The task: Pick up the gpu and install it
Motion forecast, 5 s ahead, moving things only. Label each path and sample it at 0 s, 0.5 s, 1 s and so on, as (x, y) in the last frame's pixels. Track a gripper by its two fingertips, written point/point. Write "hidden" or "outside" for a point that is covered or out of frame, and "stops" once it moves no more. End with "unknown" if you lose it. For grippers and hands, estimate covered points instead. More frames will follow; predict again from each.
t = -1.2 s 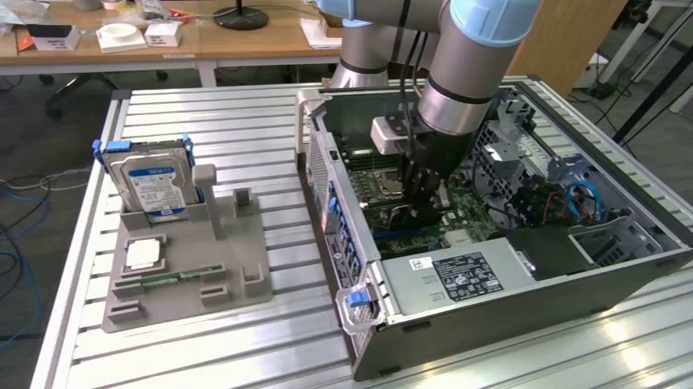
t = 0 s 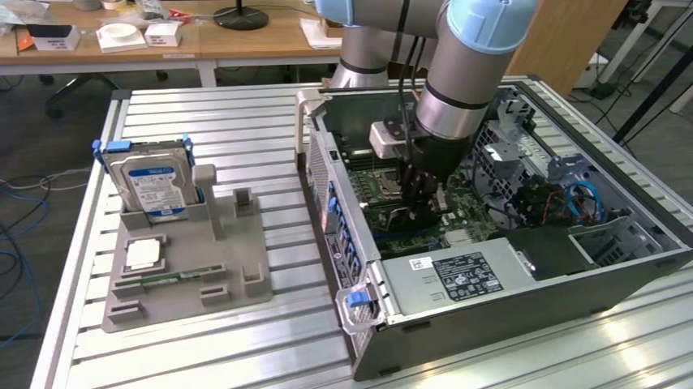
gripper: (403, 217)/(407, 225) (403, 217)/(407, 225) (403, 217)/(407, 225) (403, 217)/(407, 226) (402, 220)/(406, 229) (401, 220)/(405, 229) (401, 220)/(405, 229) (400, 217)/(407, 231) (401, 207)/(411, 227) stops

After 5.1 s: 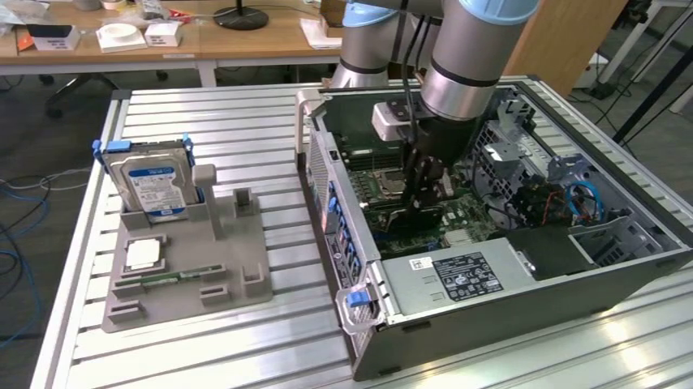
gripper: (406, 204)/(411, 215) (407, 208)/(410, 212) (408, 209)/(409, 210) (408, 209)/(409, 210) (404, 210)/(404, 210) (389, 207)/(389, 207) (379, 203)/(379, 204) (367, 204)/(367, 204) (363, 203)/(363, 204) (358, 203)/(359, 203) (356, 202)/(356, 203)

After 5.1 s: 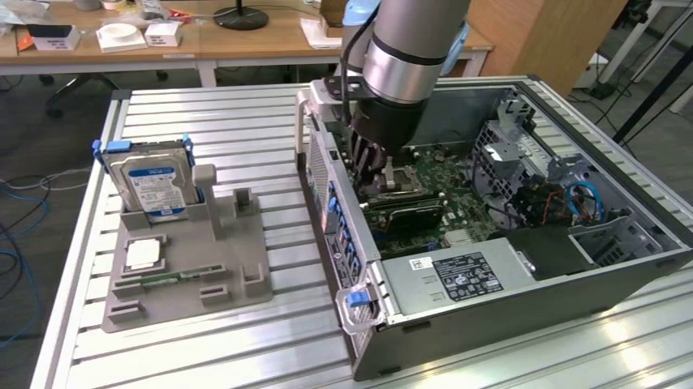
gripper: (356, 202)/(356, 203) (356, 201)/(356, 201) (355, 200)/(355, 200) (353, 201)/(353, 201) (353, 203)/(353, 204) (357, 200)/(357, 201) (367, 197)/(367, 197) (380, 195)/(380, 195) stops

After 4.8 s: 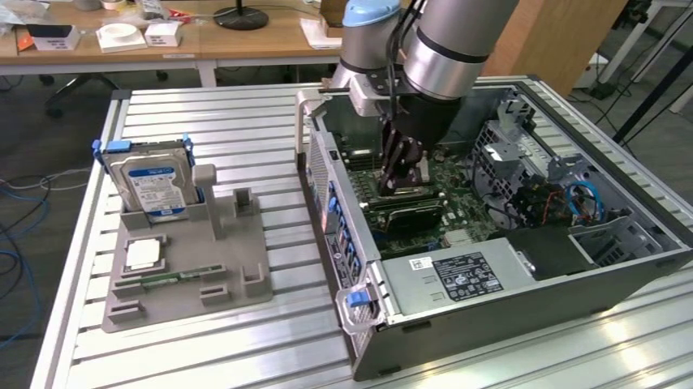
gripper: (384, 194)/(384, 195) (384, 194)/(384, 195) (386, 186)/(386, 187) (386, 184)/(386, 185) (386, 182)/(386, 182) (385, 177)/(385, 177) (384, 169)/(384, 169) (383, 159)/(383, 159) (382, 146)/(382, 146) (382, 135)/(382, 135) (382, 127)/(382, 127)

